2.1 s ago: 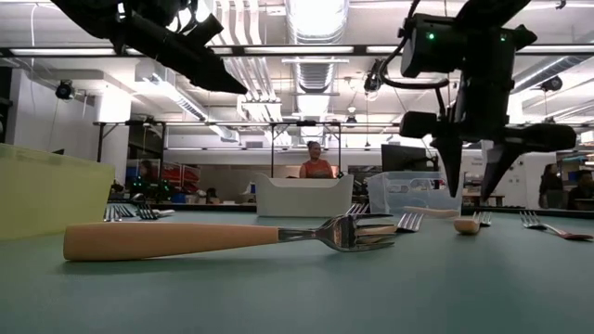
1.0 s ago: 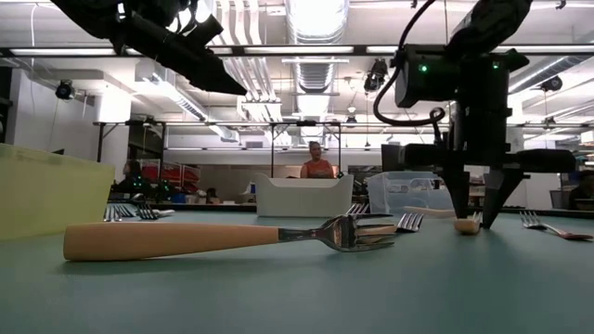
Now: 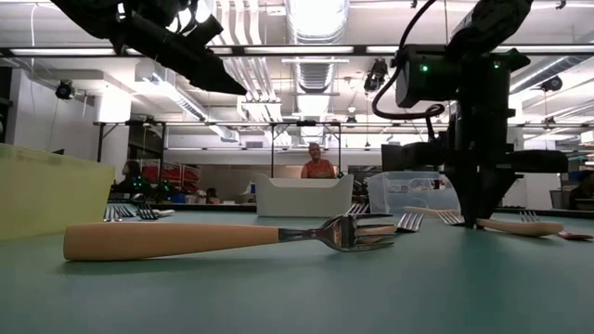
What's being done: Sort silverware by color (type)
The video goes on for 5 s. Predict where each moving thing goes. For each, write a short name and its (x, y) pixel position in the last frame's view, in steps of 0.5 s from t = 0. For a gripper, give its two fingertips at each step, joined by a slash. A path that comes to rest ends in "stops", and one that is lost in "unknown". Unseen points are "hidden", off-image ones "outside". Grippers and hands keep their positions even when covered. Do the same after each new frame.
peach-handled fork: (505, 225) (495, 186) (451, 146) (401, 121) (418, 154) (428, 172) (426, 170) (420, 171) (416, 172) (414, 171) (418, 174)
robot's left gripper: (243, 90)/(245, 92) (244, 89)/(246, 91) (244, 88)/(246, 89) (247, 75)/(250, 77) (240, 75)/(244, 77) (240, 74)/(244, 75) (240, 68)/(245, 70) (240, 71)/(244, 73) stops
robot's right gripper: (475, 230)/(478, 230) (468, 203)/(471, 203) (392, 126)/(394, 127) (381, 125)/(382, 126) (404, 161)/(405, 161) (406, 178)/(408, 178) (410, 174)/(412, 174) (406, 174)/(408, 175) (406, 175)/(408, 175) (406, 174)/(408, 175) (405, 180)/(407, 181)

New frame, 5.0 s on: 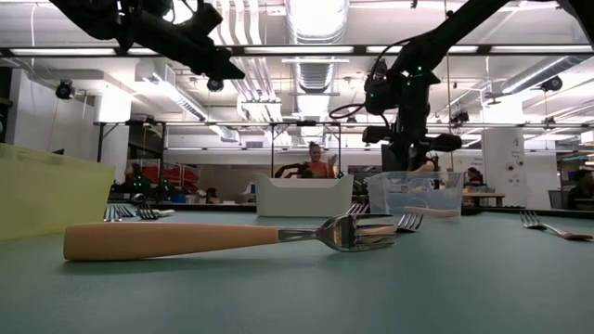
robot's right gripper: (405, 180)/(407, 181) (406, 181)/(408, 181) (407, 181)/(409, 181) (408, 180)/(410, 181) (398, 169)/(400, 169) (403, 171)/(405, 172) (410, 183)/(412, 183) stops

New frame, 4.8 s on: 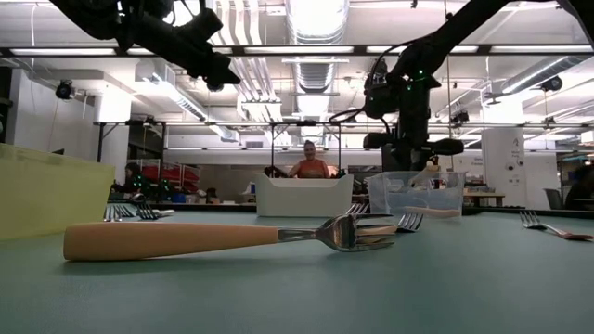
robot's right gripper: (408, 186)/(410, 186) (408, 186)/(410, 186) (410, 183)/(412, 184) (409, 183)/(410, 183) (409, 183)/(411, 183) (410, 183)/(411, 183) (412, 183)/(414, 183) (397, 182)/(398, 182) (395, 174)/(397, 175) (399, 181)/(401, 181) (397, 180)/(398, 180)

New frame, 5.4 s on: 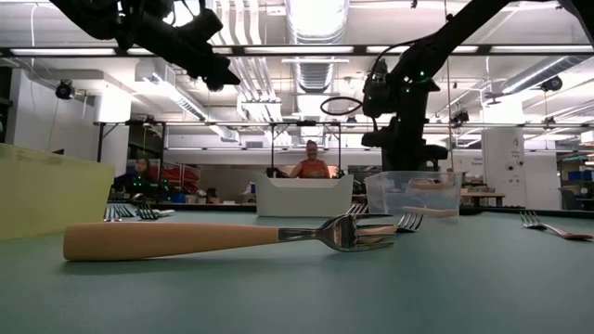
peach-handled fork: (421, 186) (421, 186) (421, 193) (420, 204) stops
robot's left gripper: (234, 78)/(238, 81) (234, 78)/(238, 81) (234, 77)/(238, 80) (234, 76)/(239, 79) (234, 85)/(238, 86) (235, 94)/(241, 91) (238, 79)/(244, 76) (207, 116)/(213, 115) (160, 144)/(165, 144) (161, 157)/(166, 158) (159, 171)/(166, 171)
robot's right gripper: (399, 188)/(401, 188) (399, 189)/(400, 189) (398, 189)/(400, 189) (396, 188)/(402, 189) (383, 159)/(388, 160) (370, 118)/(373, 119) (379, 105)/(381, 107) (372, 99)/(373, 101) (372, 101)/(373, 102) stops

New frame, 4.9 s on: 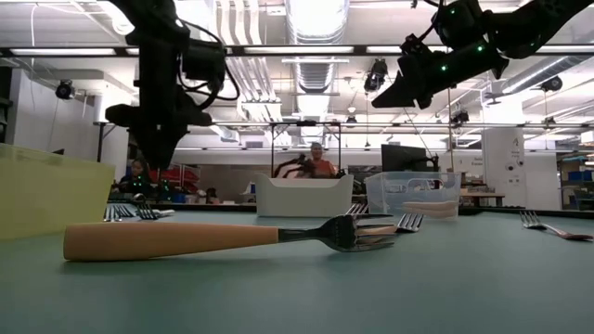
white-handled fork: (155, 212) (155, 212) (155, 213) (155, 213) (158, 209) (166, 197) (177, 182) (193, 163) (227, 142) (250, 129) (255, 126)
robot's left gripper: (156, 170)/(163, 171) (163, 178)/(174, 180) (161, 205)/(176, 210) (161, 212)/(176, 216) (162, 219)/(172, 222) (171, 217)/(173, 218) (179, 163)/(180, 163) (187, 157)/(187, 157) (243, 128)/(243, 128) (262, 111)/(262, 111) (267, 107)/(267, 107)
robot's right gripper: (371, 105)/(372, 106) (371, 105)/(372, 106) (371, 105)/(373, 106) (371, 105)/(373, 106) (371, 105)/(372, 106) (371, 105)/(372, 106) (370, 103)/(371, 104) (362, 117)/(363, 118) (332, 116)/(332, 117) (299, 111)/(298, 119) (278, 93)/(275, 104)

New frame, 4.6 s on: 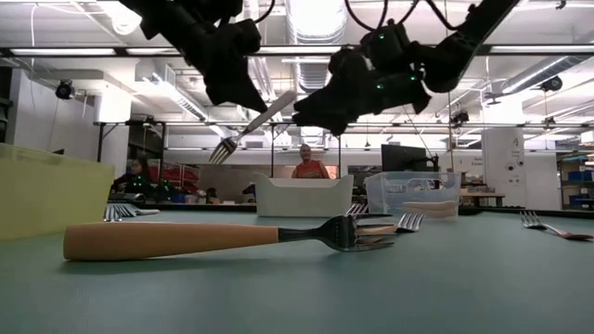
white-handled fork: (253, 126) (255, 126) (259, 127) (271, 131) (315, 116) (323, 131) (312, 158) (316, 174) (307, 182) (303, 181) hidden
robot's left gripper: (264, 109)/(264, 109) (268, 106)/(268, 106) (269, 107)/(269, 107) (264, 106)/(265, 104) (248, 47)/(250, 43) (232, 33)/(236, 30) (225, 50)/(230, 50) (224, 55)/(229, 55) stops
robot's right gripper: (293, 107)/(291, 117) (278, 91)/(275, 102) (276, 99)/(275, 100) (288, 102)/(288, 103) (317, 91)/(318, 92) (324, 111)/(325, 111) (311, 134)/(313, 134) (310, 148)/(312, 147) (300, 159)/(302, 158) (295, 158)/(298, 157) (283, 153)/(293, 151)

